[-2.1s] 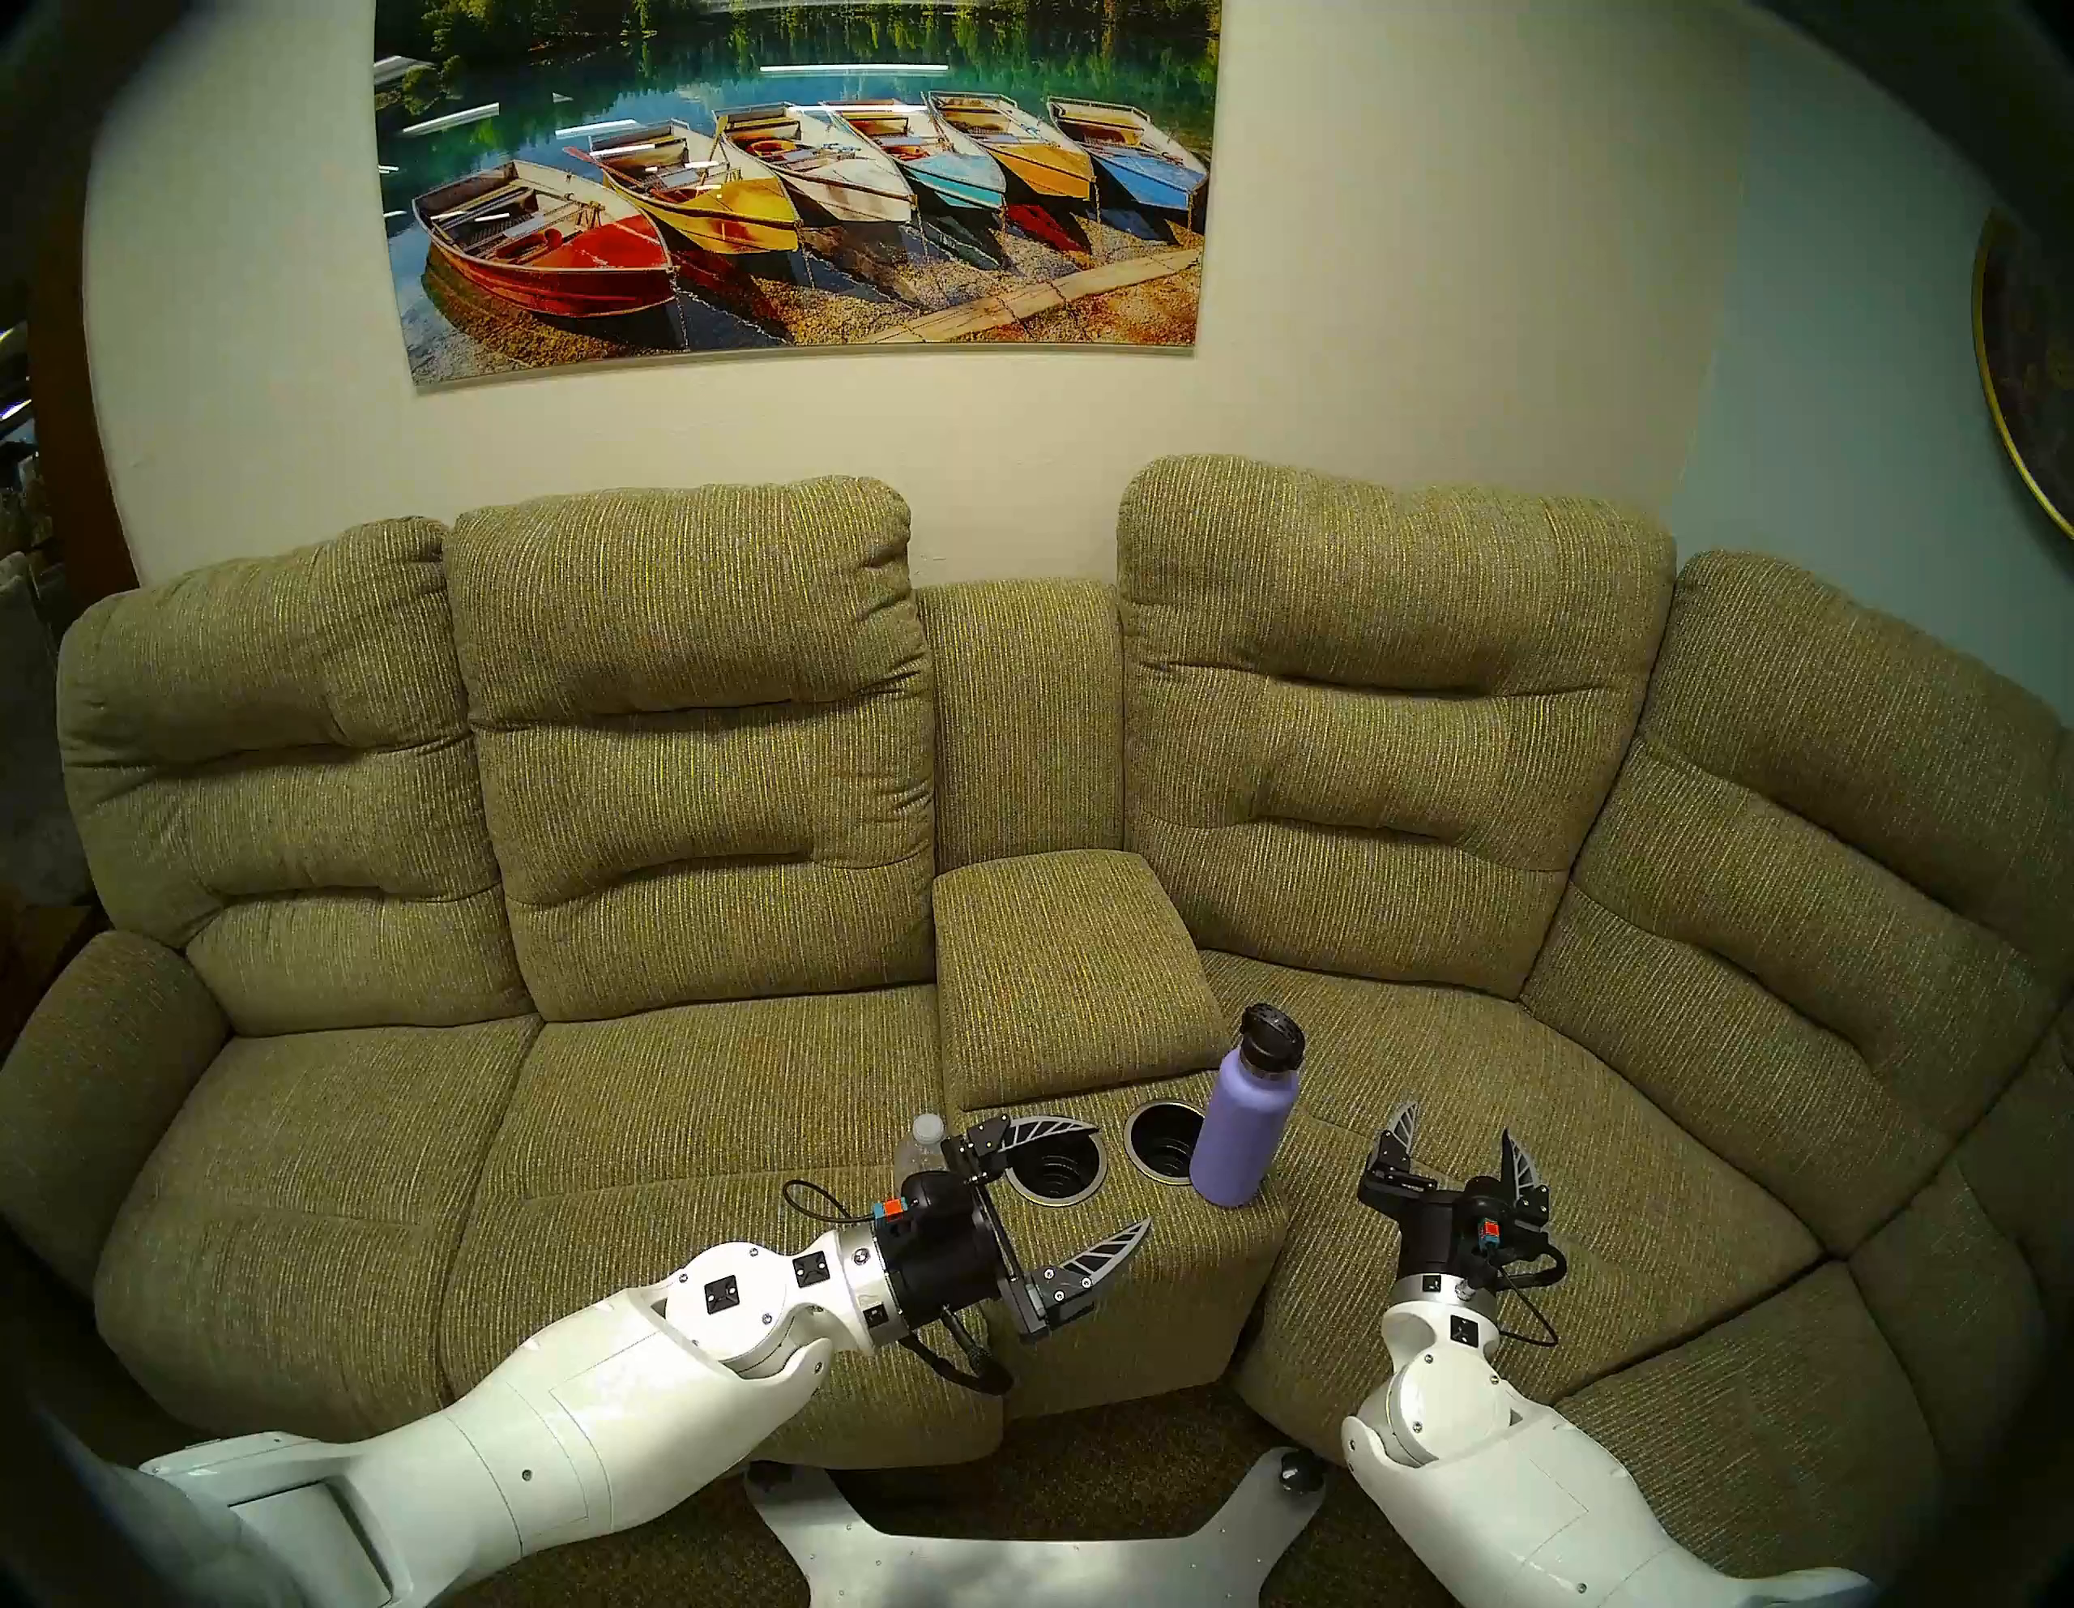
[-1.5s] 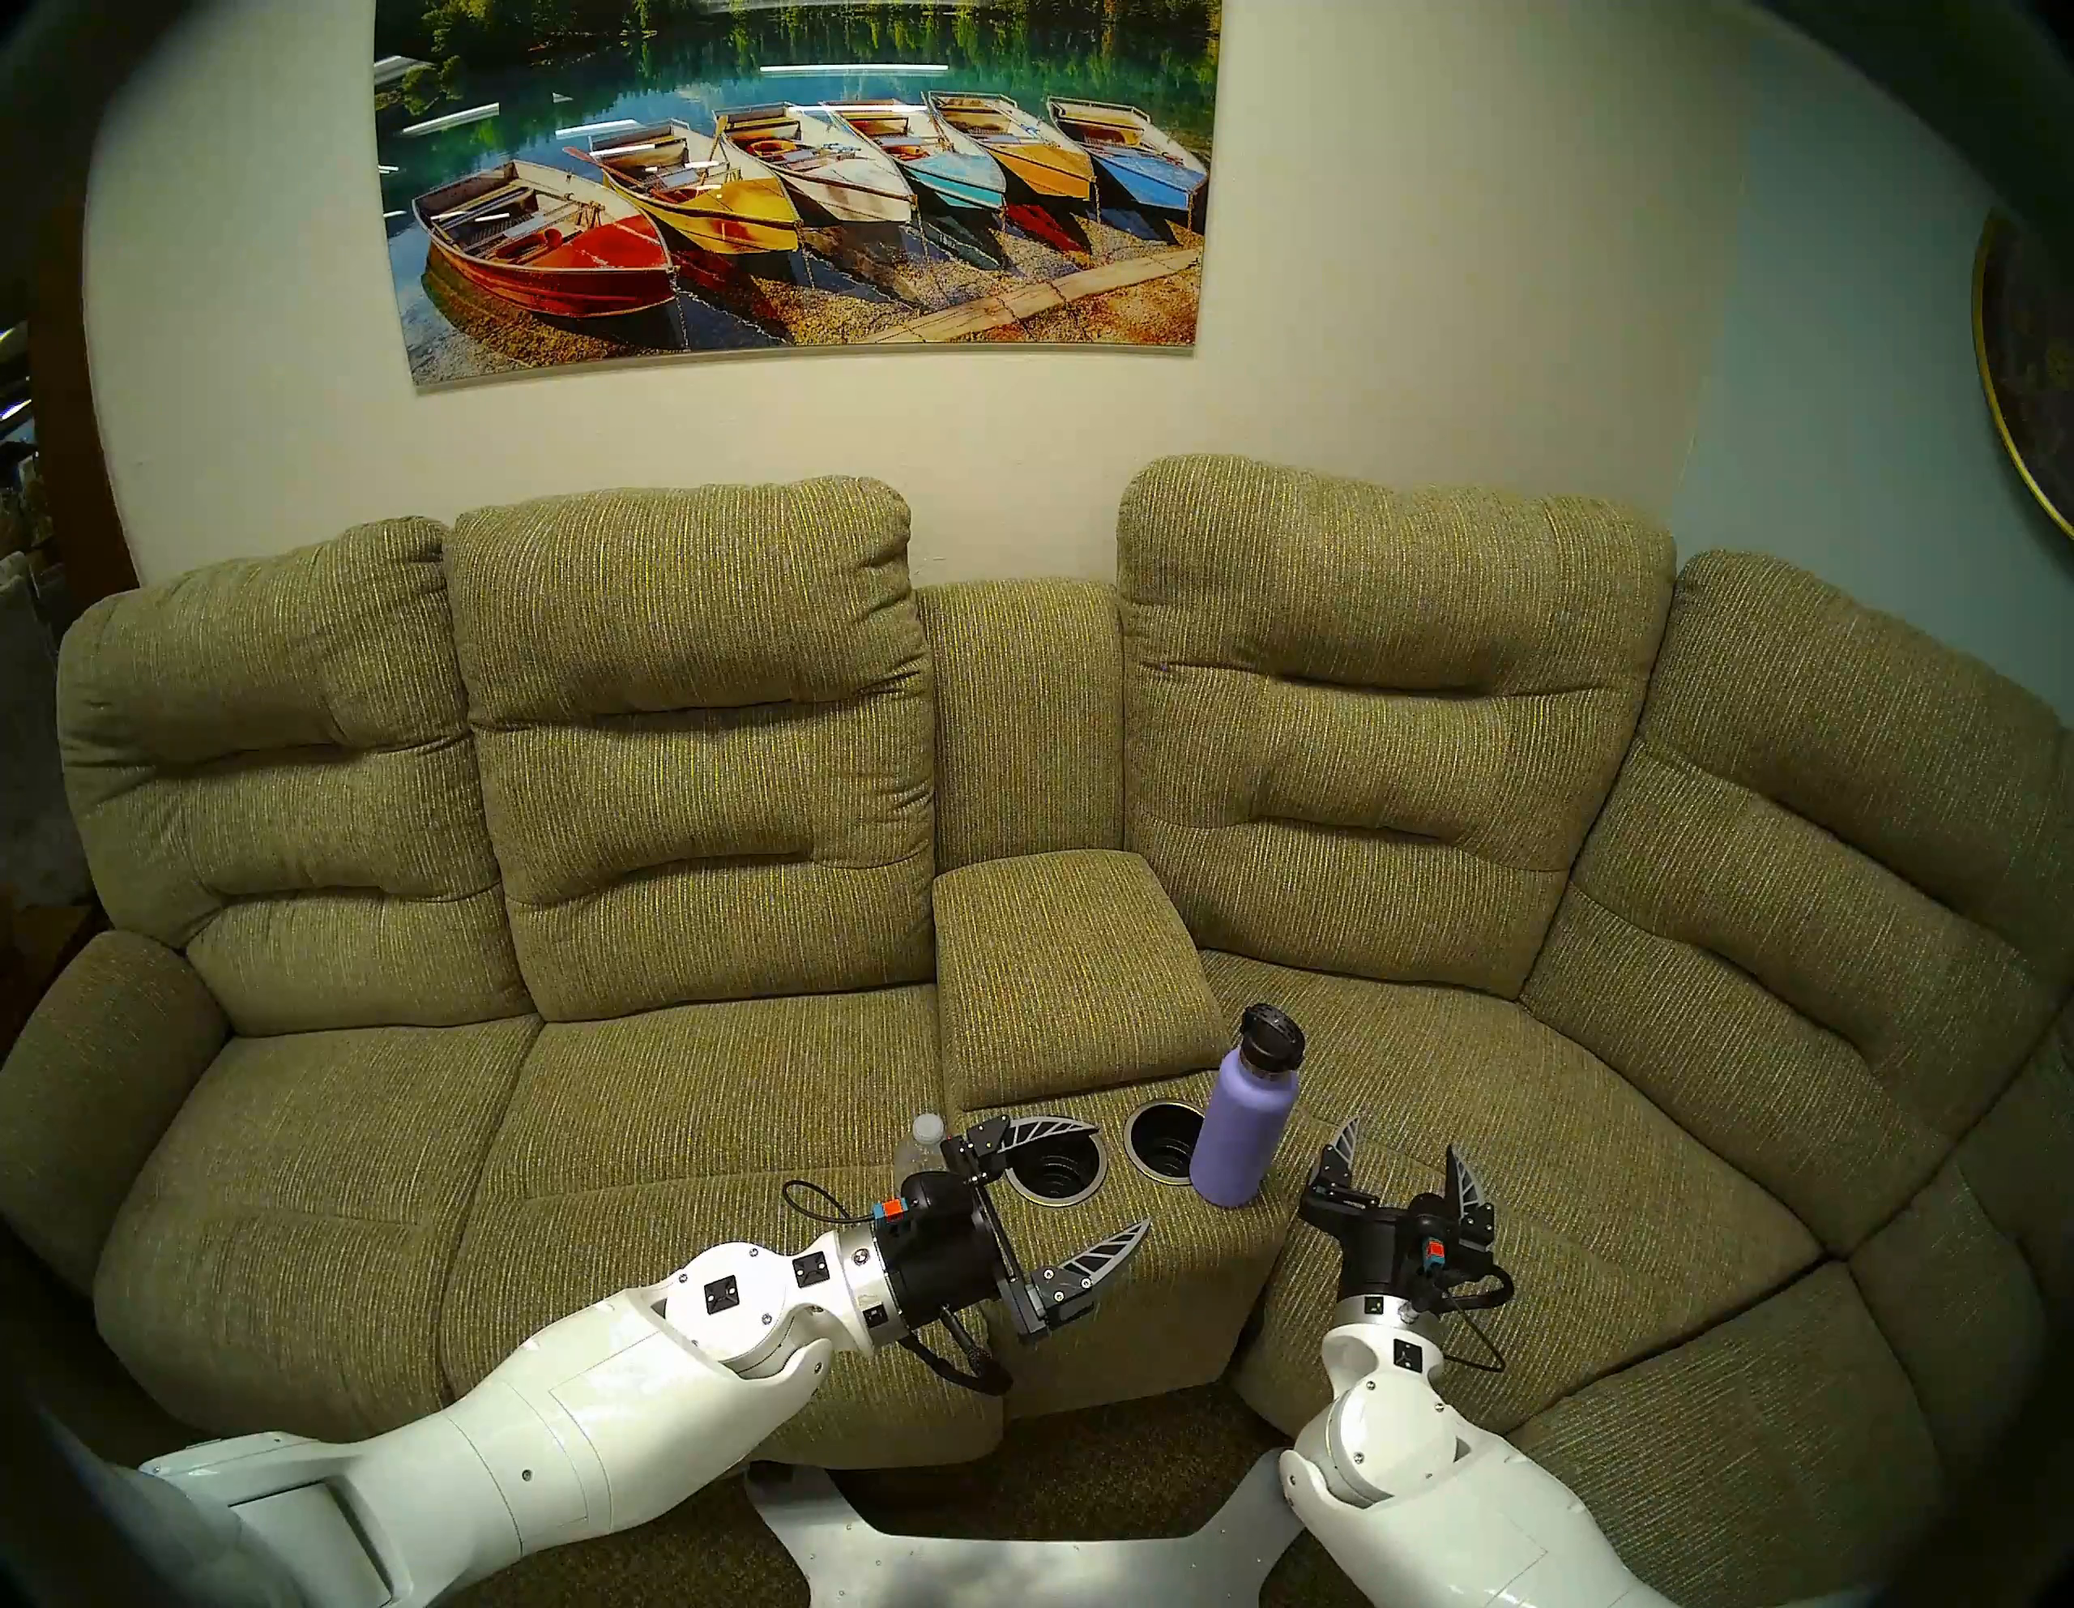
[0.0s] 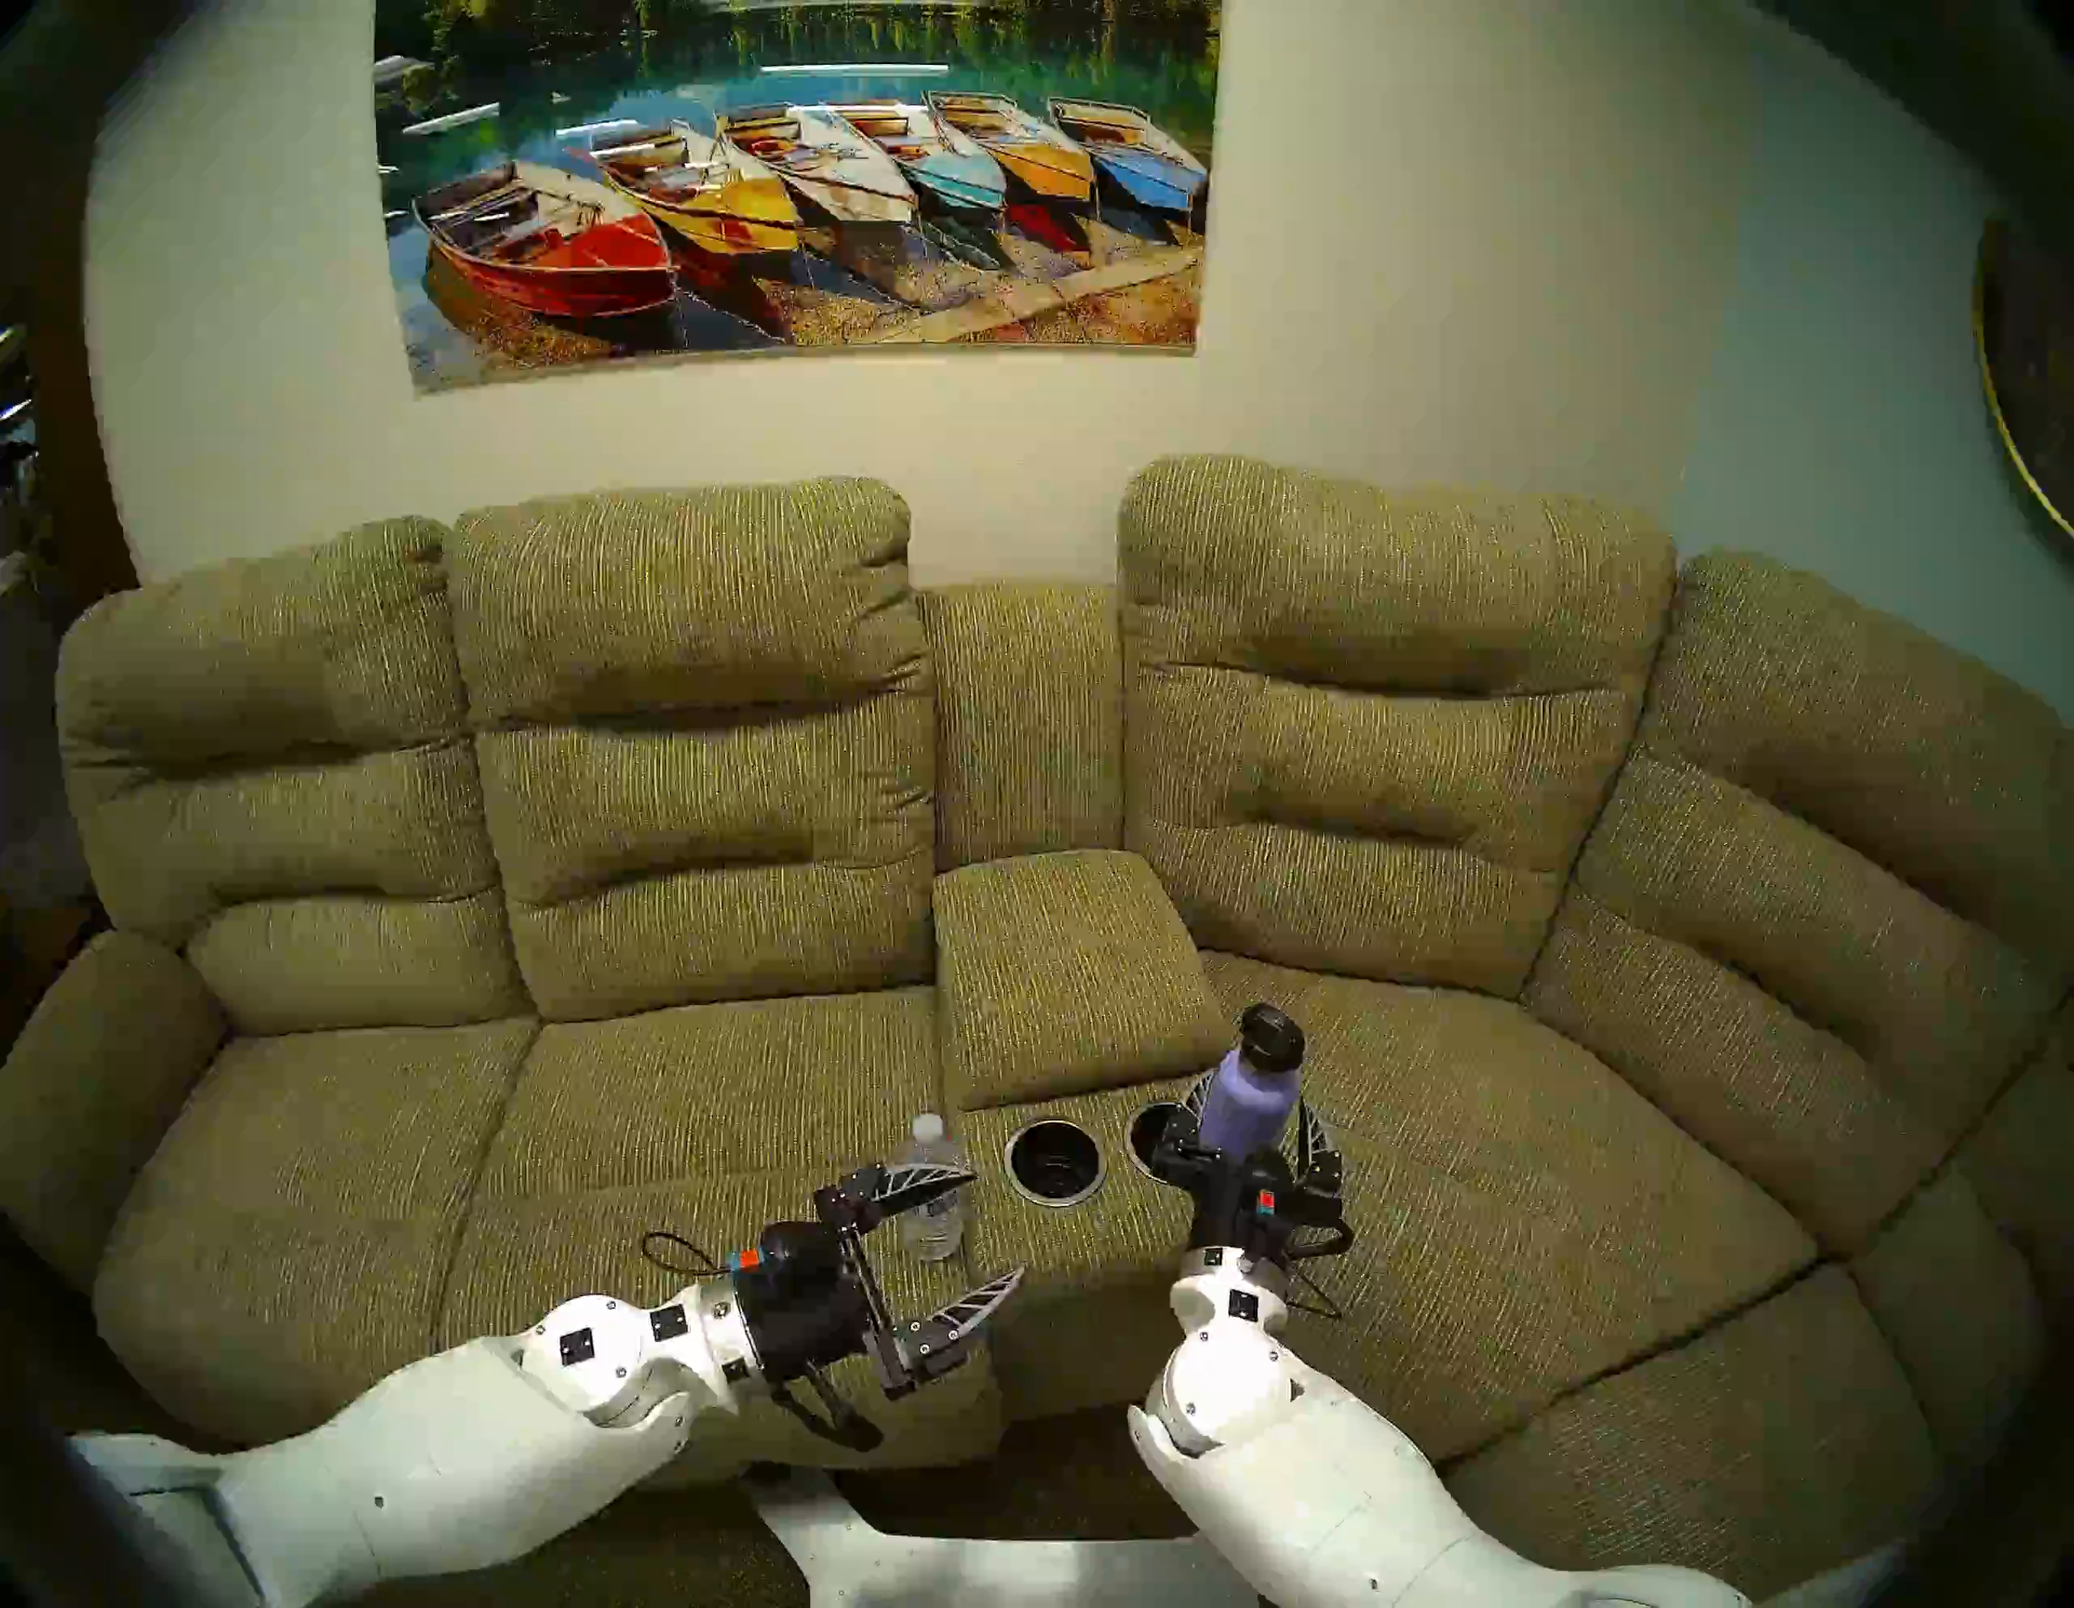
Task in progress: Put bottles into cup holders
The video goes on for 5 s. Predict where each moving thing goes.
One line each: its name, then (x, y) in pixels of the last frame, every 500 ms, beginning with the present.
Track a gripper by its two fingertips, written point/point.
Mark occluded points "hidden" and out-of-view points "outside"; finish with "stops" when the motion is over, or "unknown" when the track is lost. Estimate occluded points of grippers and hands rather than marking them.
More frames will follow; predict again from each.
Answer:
purple bottle with black cap: (1244, 1109) (1244, 1109) (1244, 1109) (1227, 1103) (1206, 1096) (1196, 1102) (1186, 1109) (1181, 1100) stops
robot's left gripper: (975, 1177)/(1024, 1268) (977, 1184)/(1025, 1276) (979, 1181)/(1028, 1274) (979, 1179)/(1028, 1271) (979, 1178)/(1028, 1270) (979, 1178)/(1028, 1270) (979, 1177)/(1028, 1269) (979, 1177)/(1028, 1269) (975, 1176)/(1024, 1268) (905, 1192)/(954, 1282) (820, 1200)/(868, 1276)
robot's right gripper: (1297, 1098)/(1211, 1072) (1298, 1070)/(1213, 1041) (1312, 1037)/(1232, 1006) (1298, 1023)/(1258, 1003) (1276, 1029)/(1242, 1011) (1255, 1042)/(1222, 1025) (1253, 1060)/(1210, 1037) (1271, 1031)/(1200, 994) (1351, 999)/(1278, 956) (1428, 1042)/(1351, 1002) (1445, 1079)/(1364, 1041)

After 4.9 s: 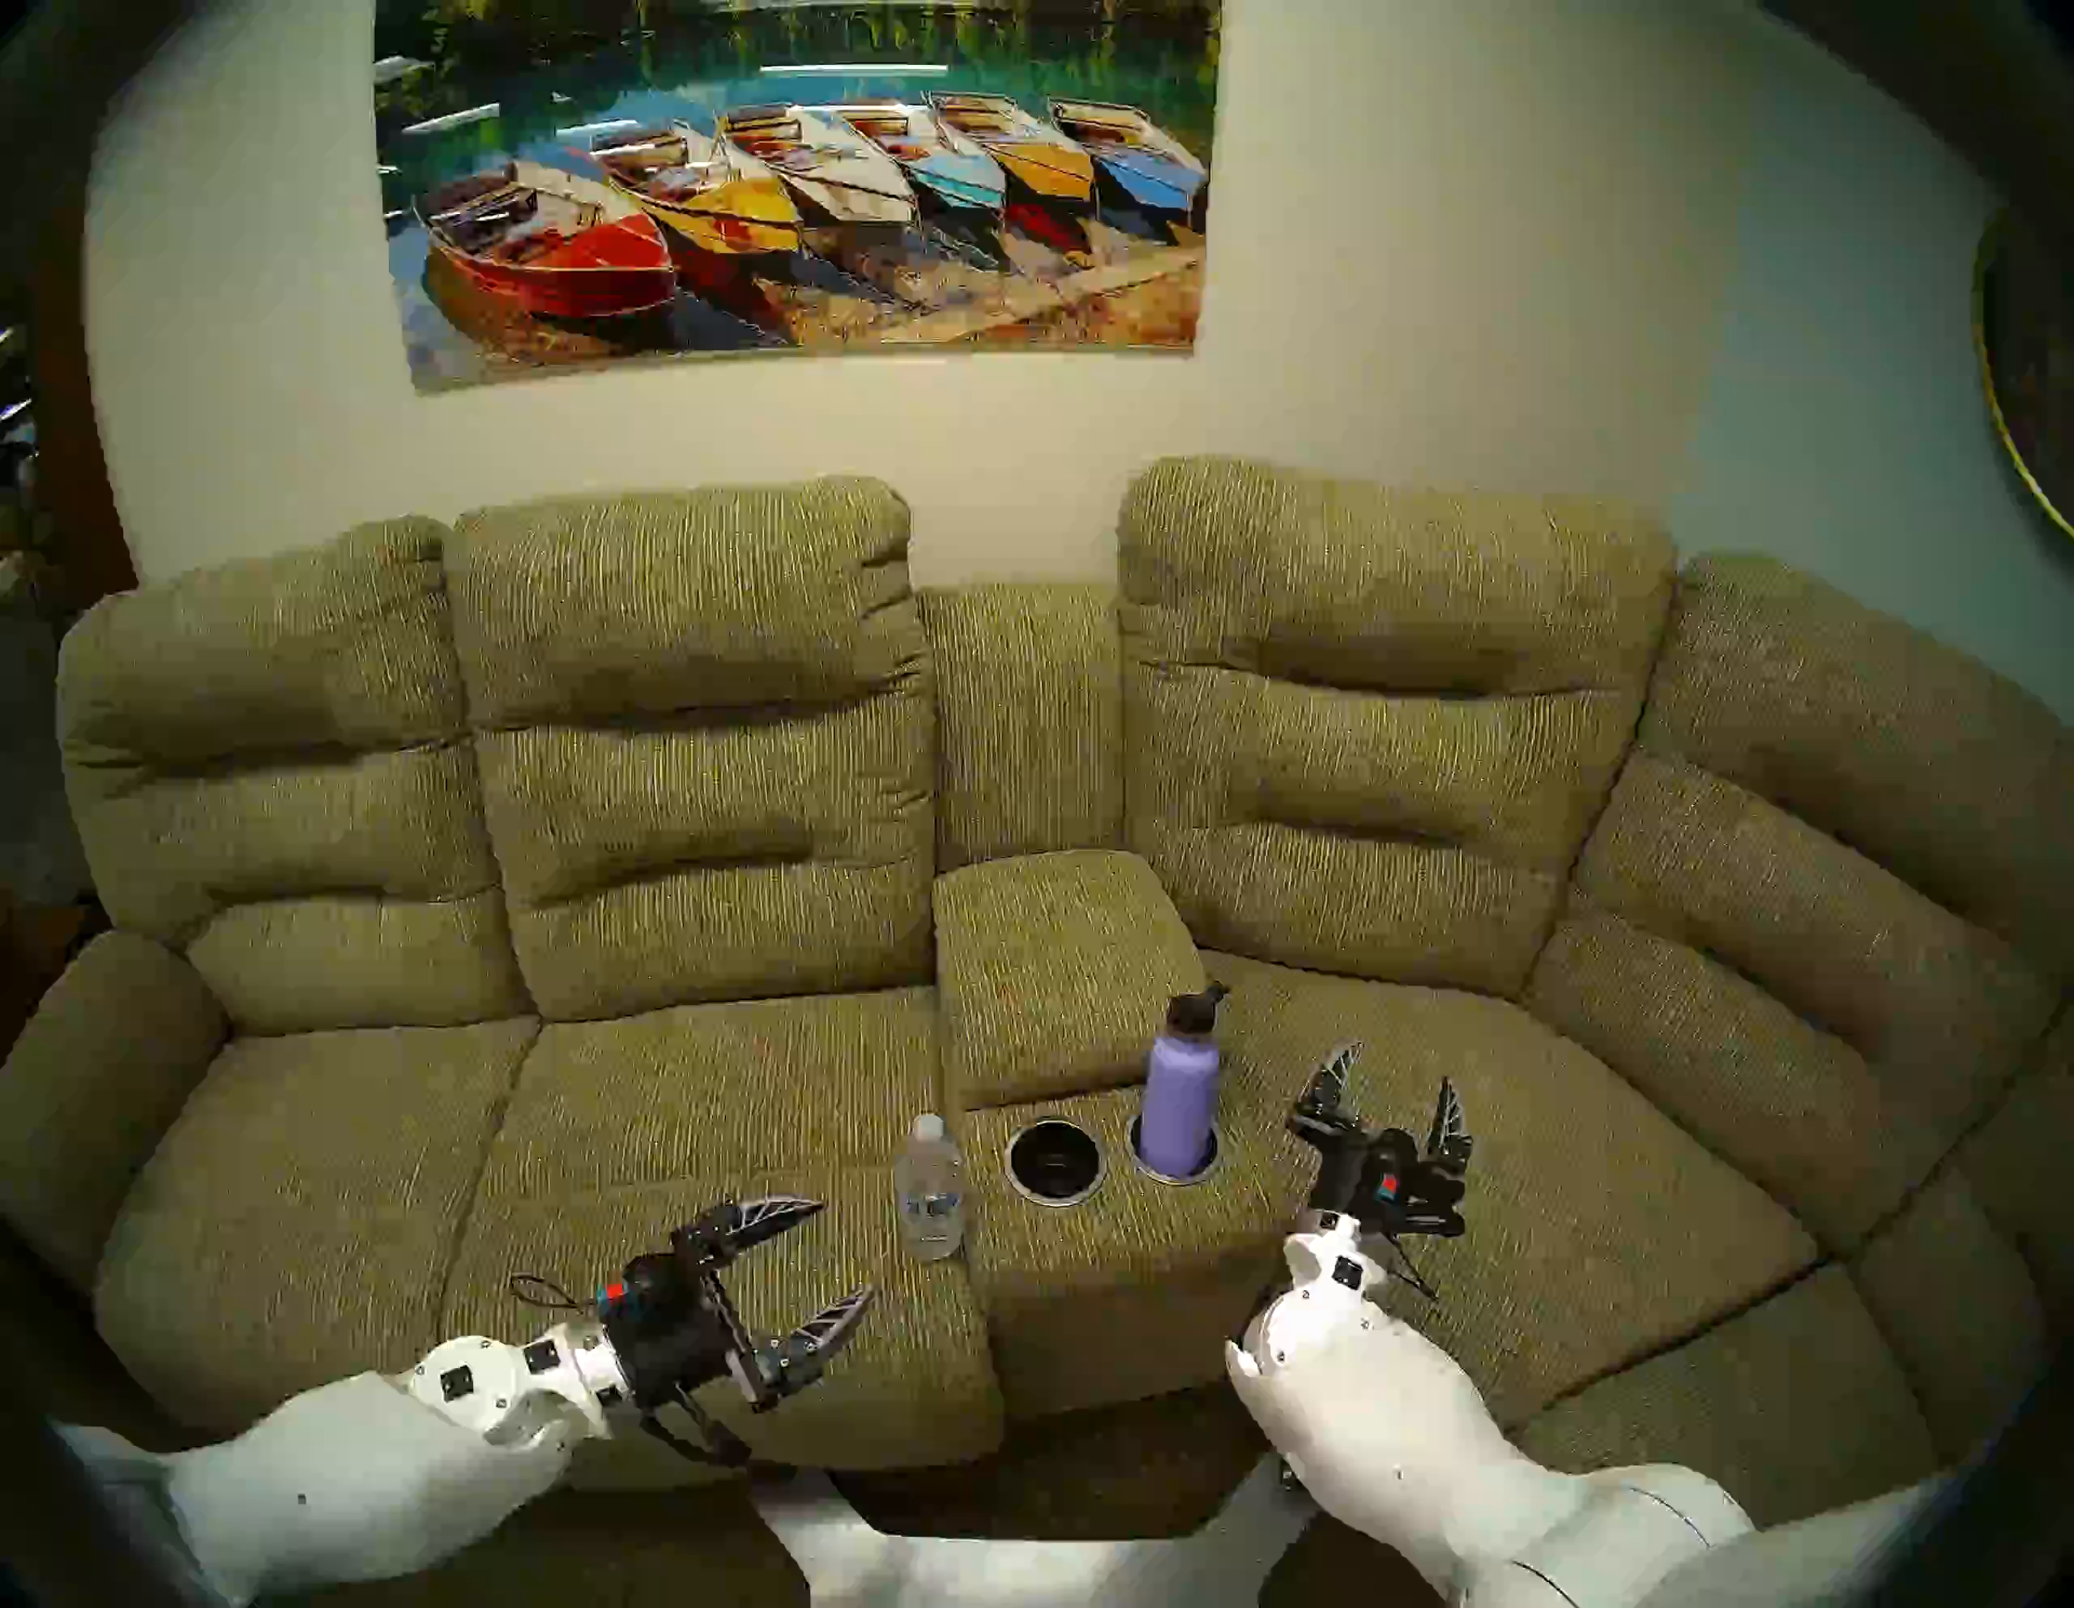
clear plastic water bottle: (930, 1193) (930, 1193) (930, 1193) (930, 1193) (930, 1193) (930, 1193) (936, 1196) (957, 1169) (1011, 1115) (1027, 1112) (1037, 1119)
robot's left gripper: (824, 1206)/(874, 1284) (820, 1149)/(868, 1209) (855, 1101)/(905, 1144) (883, 1126)/(928, 1164) (916, 1114)/(963, 1144) (941, 1123)/(991, 1146) (941, 1151)/(995, 1174) (982, 1117)/(1011, 1135) (1046, 1062)/(1069, 1085) (1058, 1059)/(1084, 1080) (1066, 1064)/(1094, 1083)

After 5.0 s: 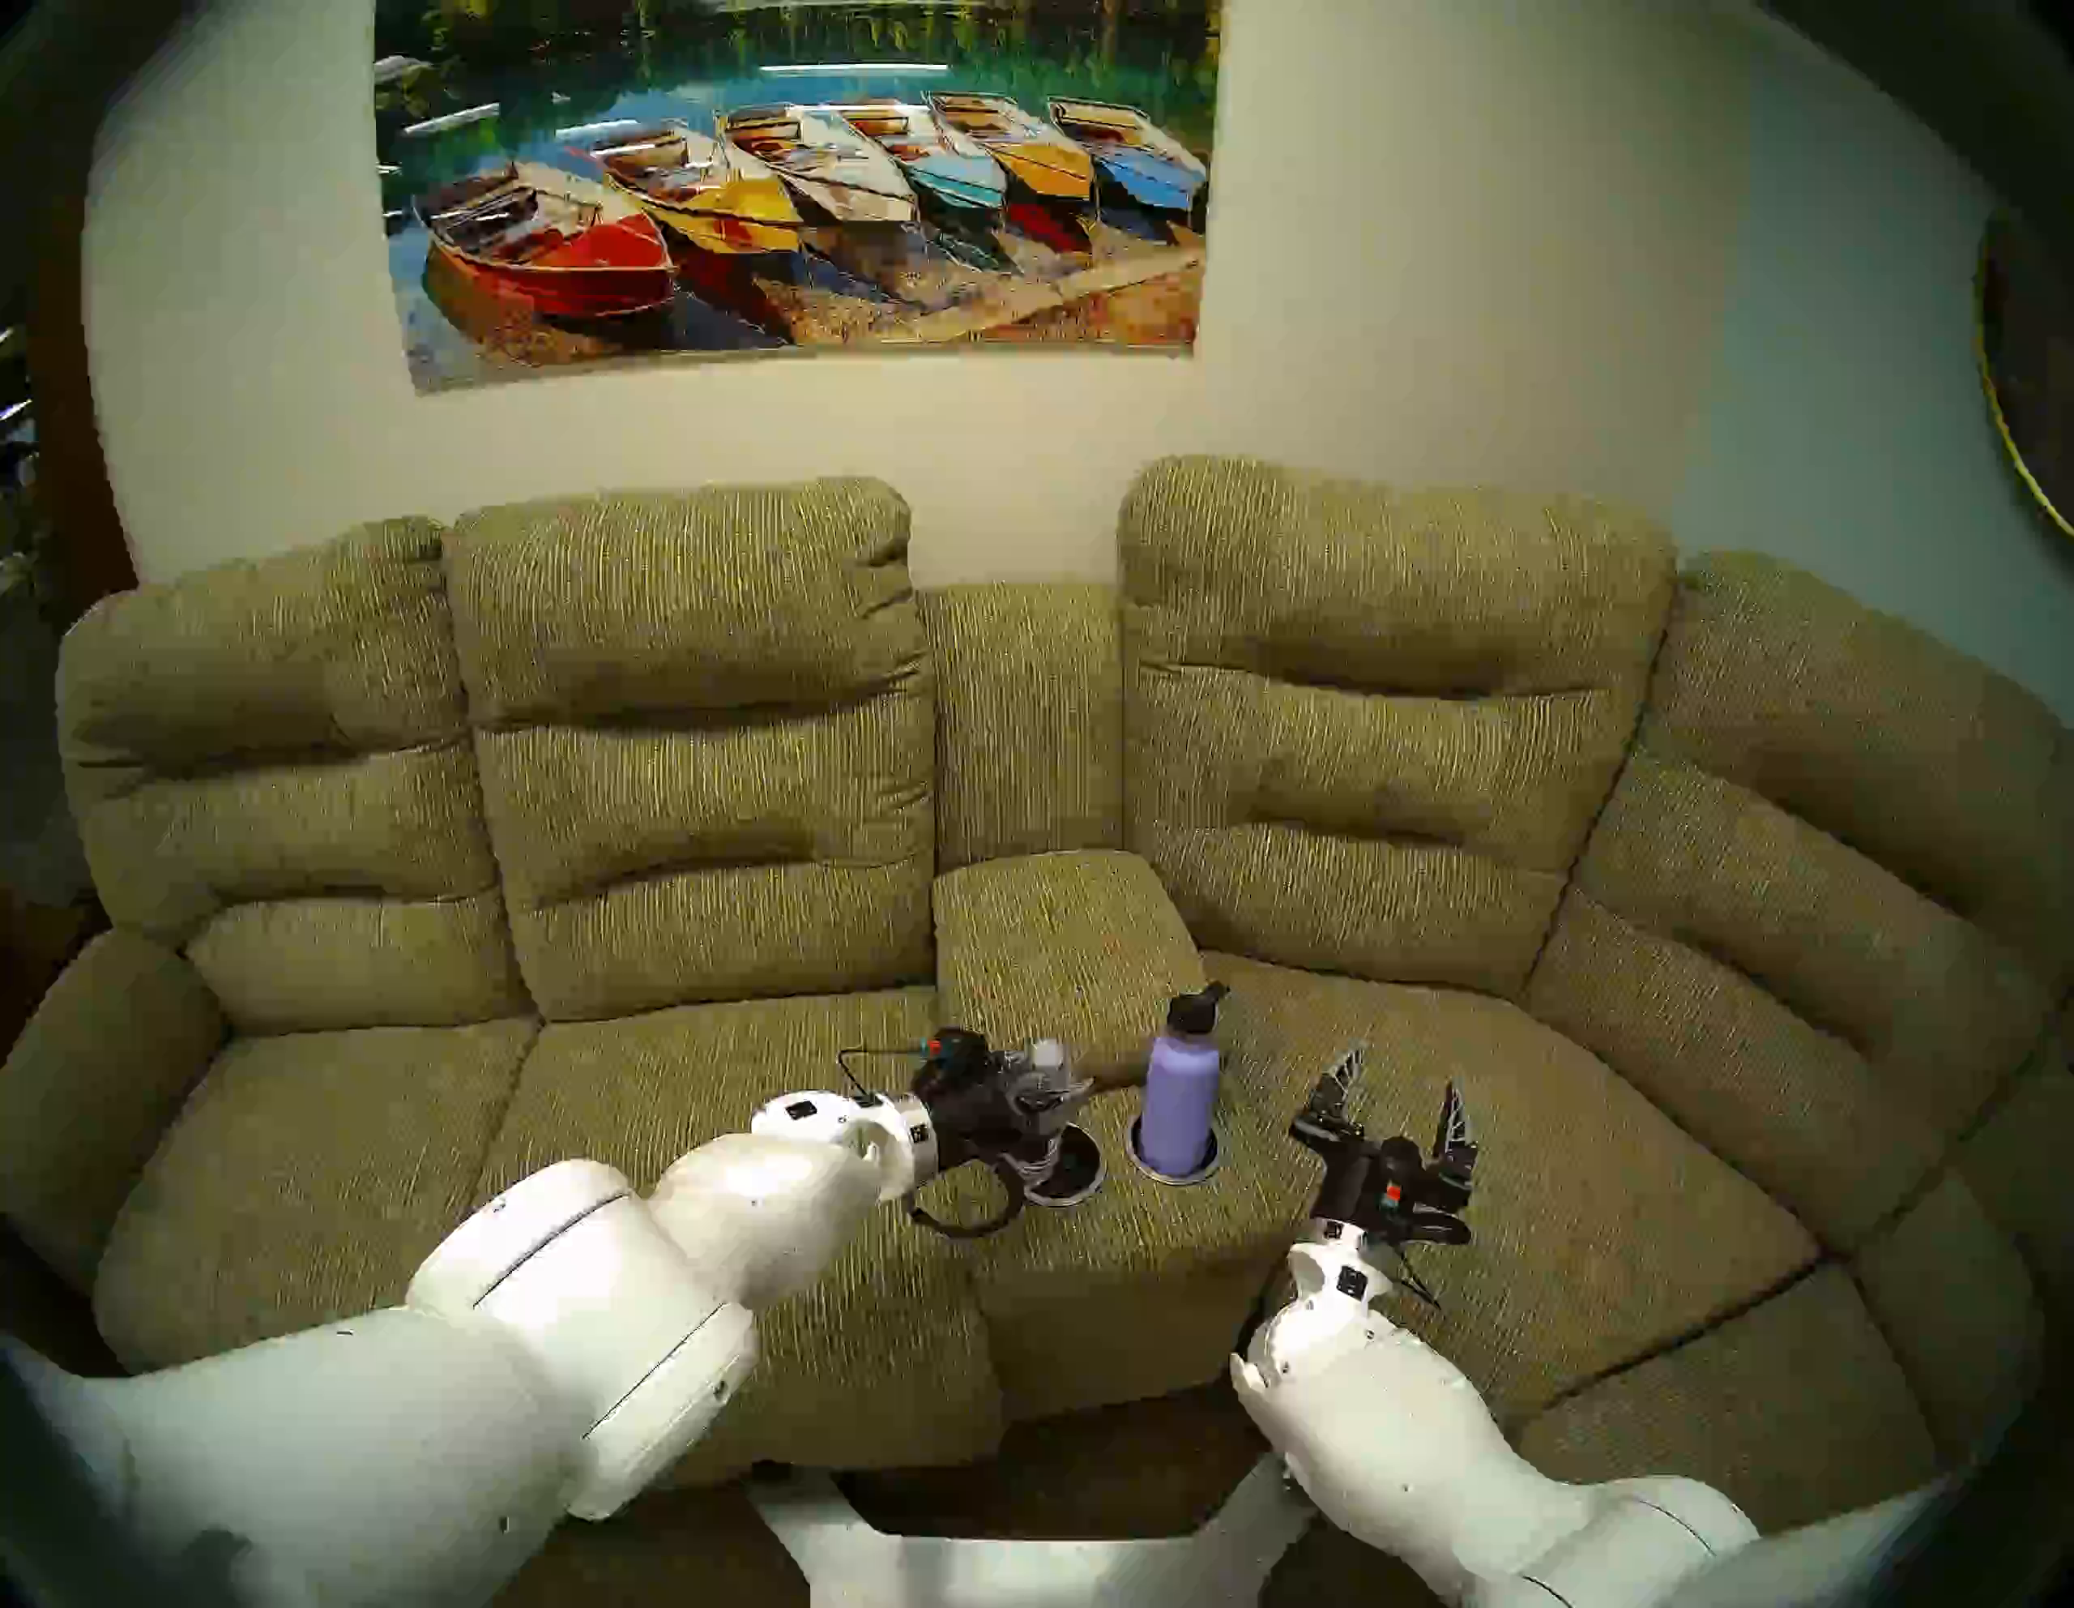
robot's left gripper: (1066, 1064)/(1094, 1083) (1070, 1068)/(1100, 1086) (1086, 1076)/(1117, 1096) (1100, 1094)/(1130, 1119) (1089, 1117)/(1116, 1146) (1044, 1115)/(1082, 1158) (1034, 1108)/(1064, 1136) (1056, 1112)/(1087, 1136) (1060, 1118)/(1096, 1143) (1057, 1086)/(1105, 1136) (1054, 1059)/(1104, 1127)

